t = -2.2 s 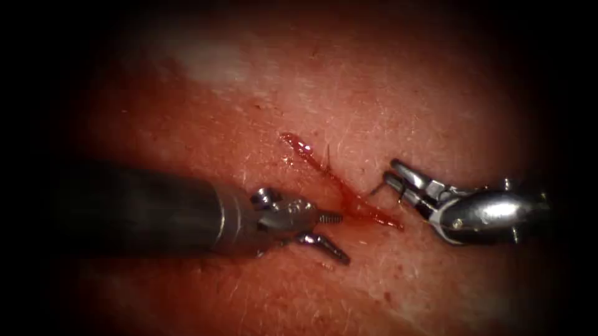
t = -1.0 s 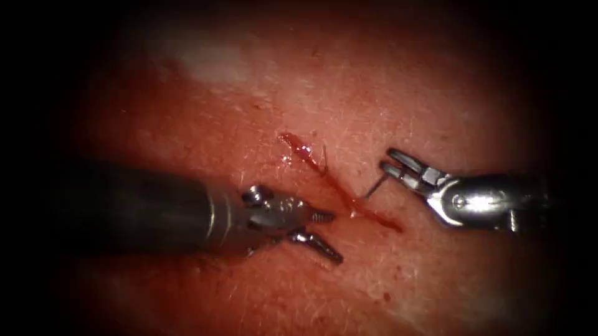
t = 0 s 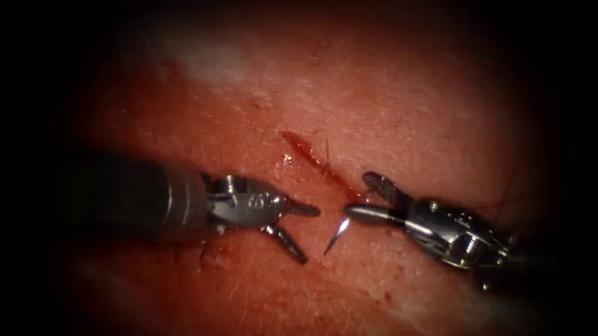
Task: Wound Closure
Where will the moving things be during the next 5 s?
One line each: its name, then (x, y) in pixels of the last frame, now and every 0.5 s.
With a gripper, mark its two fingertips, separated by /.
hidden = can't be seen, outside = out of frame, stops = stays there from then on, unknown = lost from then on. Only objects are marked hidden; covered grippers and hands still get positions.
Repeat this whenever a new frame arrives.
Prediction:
curved suture needle: (351, 213) (358, 202) (364, 195) (368, 191) (370, 191) (364, 201) (353, 224) (360, 197) (370, 146) (384, 158) (388, 165)
thin suture thread: (486, 205) (480, 195) (475, 187) (468, 181) (460, 172) (453, 165) (462, 157) (436, 172) (407, 176) (408, 172) (402, 172)
left gripper: (320, 212)/(306, 261) (338, 197)/(310, 249) (354, 194)/(319, 245) (365, 207)/(341, 242) (365, 220)/(357, 232) (356, 230)/(349, 244) (344, 256)/(335, 270) (352, 230)/(343, 245) (357, 183)/(352, 199) (375, 197)/(370, 212) (379, 204)/(374, 219)
right gripper: (364, 175)/(345, 211) (390, 169)/(371, 203) (404, 166)/(386, 200) (402, 168)/(384, 201) (401, 170)/(383, 203) (401, 173)/(383, 205) (402, 181)/(383, 217) (405, 200)/(386, 236) (397, 193)/(381, 220) (408, 178)/(396, 201) (396, 172)/(388, 186)

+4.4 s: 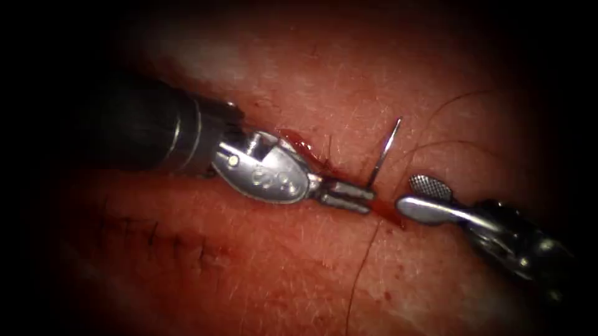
curved suture needle: (383, 157) (387, 163) (391, 170) (391, 171) (391, 170) (395, 178) (400, 186) (394, 185) (388, 185) (383, 185) (381, 188)
thin suture thread: (409, 173) (403, 172) (397, 171) (395, 171) (392, 173) (393, 173) (394, 174) (394, 174) (393, 174) (391, 175) (387, 177)
left gripper: (375, 196)/(369, 211) (378, 203)/(373, 217) (381, 209)/(377, 224) (381, 212)/(377, 225) (384, 214)/(378, 228) (377, 208)/(372, 226) (370, 202)/(365, 225) (362, 196)/(360, 216) (354, 191)/(355, 206) (350, 187)/(352, 199) (360, 187)/(362, 200)
right gripper: (410, 179)/(397, 204) (398, 174)/(389, 189) (386, 168)/(381, 175) (377, 167)/(372, 173) (373, 164)/(368, 171) (381, 161)/(376, 167) (389, 157)/(384, 163) (384, 153)/(379, 161) (379, 150)/(373, 158) (375, 147)/(369, 156) (375, 146)/(370, 155)

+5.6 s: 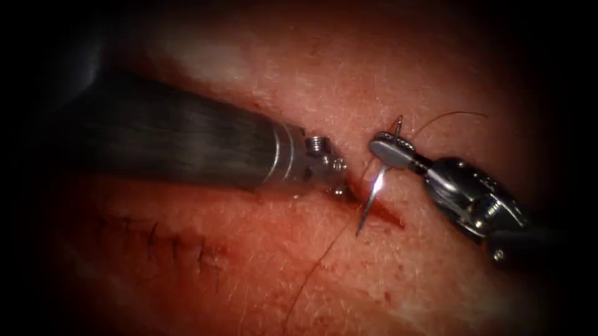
curved suture needle: (378, 180) (378, 174) (379, 160) (371, 170) (371, 173) (374, 172) (375, 170) (372, 171) (369, 173) (366, 175) (363, 180)
left gripper: (355, 187)/(359, 203) (345, 182)/(349, 204) (333, 185)/(339, 211) (332, 186)/(339, 214) (330, 192)/(337, 224) (330, 197)/(336, 231) (331, 200)/(336, 235) (330, 199)/(335, 234) (330, 198)/(334, 233) (329, 196)/(333, 232) (324, 195)/(328, 232)
right gripper: (375, 135)/(369, 144) (378, 126)/(372, 134) (382, 108)/(376, 117) (370, 121)/(364, 130) (368, 127)/(361, 136) (372, 126)/(364, 135) (373, 123)/(364, 132) (371, 124)/(363, 133) (369, 126)/(361, 135) (366, 129)/(360, 137) (363, 135)/(357, 144)

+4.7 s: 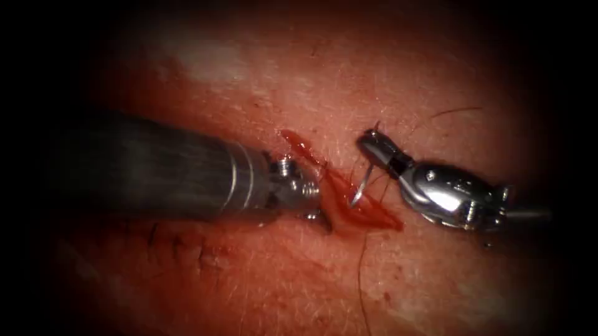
curved suture needle: (365, 177) (362, 181) (357, 183) (350, 191) (342, 208) (342, 213) (358, 198) (364, 193) (365, 193) (350, 211) (324, 240)
thin suture thread: (390, 182) (388, 182) (392, 181) (396, 180) (401, 180) (401, 184) (398, 191) (395, 195) (394, 196) (394, 199) (393, 203)
left gripper: (327, 196)/(330, 231) (321, 195)/(326, 232) (319, 198)/(326, 235) (318, 199)/(324, 234) (317, 195)/(322, 228) (320, 196)/(321, 229) (339, 206)/(325, 246) (351, 204)/(335, 243) (357, 210)/(349, 233) (347, 228)/(342, 241) (327, 248)/(319, 260)
right gripper: (364, 133)/(358, 142) (363, 137)/(356, 146) (356, 138)/(349, 147) (344, 153)/(338, 160) (332, 180)/(321, 188) (341, 180)/(320, 193) (384, 167)/(366, 181) (403, 161)/(386, 174) (402, 161)/(386, 174) stops

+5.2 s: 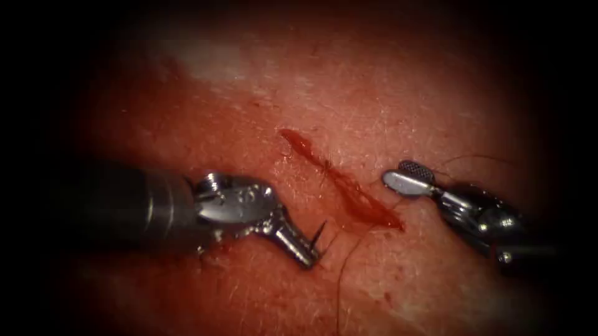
curved suture needle: (313, 252) (290, 258) (315, 154) (306, 180) (292, 189) (277, 193) (262, 197) (218, 185) (192, 154) (189, 137) (182, 134)
thin suture thread: (392, 205) (389, 203) (395, 182) (398, 181) (394, 183) (389, 185) (384, 187) (383, 180) (379, 169) (377, 163) (377, 163)
left gripper: (319, 256)/(310, 267) (291, 256)/(279, 271) (310, 160)/(300, 178) (295, 194)/(284, 214) (277, 202)/(267, 223) (259, 205)/(249, 226) (241, 207)/(232, 228) (197, 191)/(189, 212) (172, 157)/(165, 177) (171, 140)/(165, 159) (162, 137)/(156, 156)
right gripper: (399, 164)/(383, 177) (400, 190)/(385, 209) (401, 236)/(390, 271) (377, 194)/(355, 238) (355, 203)/(336, 239) (333, 224)/(321, 248) (312, 246)/(306, 257) (315, 234)/(292, 274) (331, 214)/(304, 265) (333, 192)/(306, 239) (353, 189)/(325, 231)

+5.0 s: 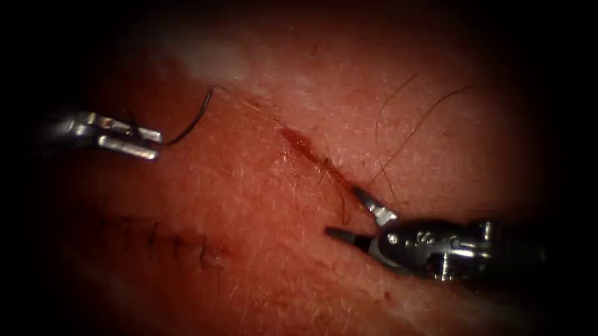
curved suture needle: (182, 134) (187, 132) (198, 133) (197, 125) (189, 112) (188, 112) (187, 110) (180, 105) stops
thin suture thread: (377, 163) (383, 173) (382, 190) (383, 192) (385, 183) (386, 163) (388, 164) (363, 199) (316, 118) (317, 112) (318, 109)
left gripper: (162, 137)/(156, 156) (169, 133)/(165, 150) (169, 129)/(166, 146) (162, 120)/(160, 135) (151, 107)/(149, 121) (153, 107)/(150, 121) (151, 106)/(149, 119) (144, 101)/(141, 114) (140, 97)/(137, 110) (144, 99)/(141, 112) (145, 100)/(142, 113)
right gripper: (353, 189)/(325, 231) (335, 238)/(330, 246) (289, 303)/(284, 310) (304, 292)/(292, 316) (359, 231)/(334, 284) (344, 209)/(328, 240) (343, 222)/(338, 231) (309, 329)/(305, 335) (354, 268)/(326, 323) (353, 220)/(327, 269) (354, 196)/(327, 241)

